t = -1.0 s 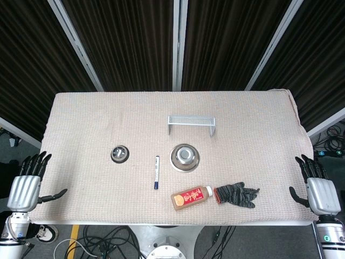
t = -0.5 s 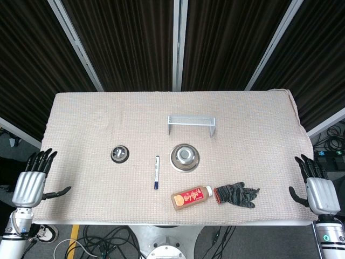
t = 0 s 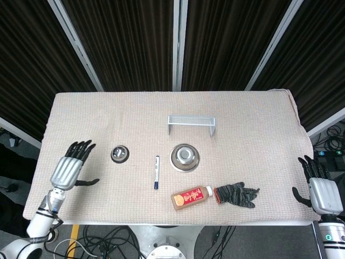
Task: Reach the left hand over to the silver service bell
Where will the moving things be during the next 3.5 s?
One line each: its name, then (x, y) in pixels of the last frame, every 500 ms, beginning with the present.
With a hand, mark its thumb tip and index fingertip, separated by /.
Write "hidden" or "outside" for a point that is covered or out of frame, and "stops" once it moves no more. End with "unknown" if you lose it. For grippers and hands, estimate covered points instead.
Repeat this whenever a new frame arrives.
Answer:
left robot hand: (99, 180)/(95, 145) (127, 176)/(124, 143) (135, 173)/(132, 142) (134, 173)/(129, 142) (134, 173)/(130, 143) (134, 174)/(130, 144) (133, 177)/(128, 147) (133, 177)/(128, 148)
right robot hand: (294, 188)/(299, 158) (294, 187)/(299, 157) (291, 185)/(296, 155) (288, 185)/(292, 154) stops

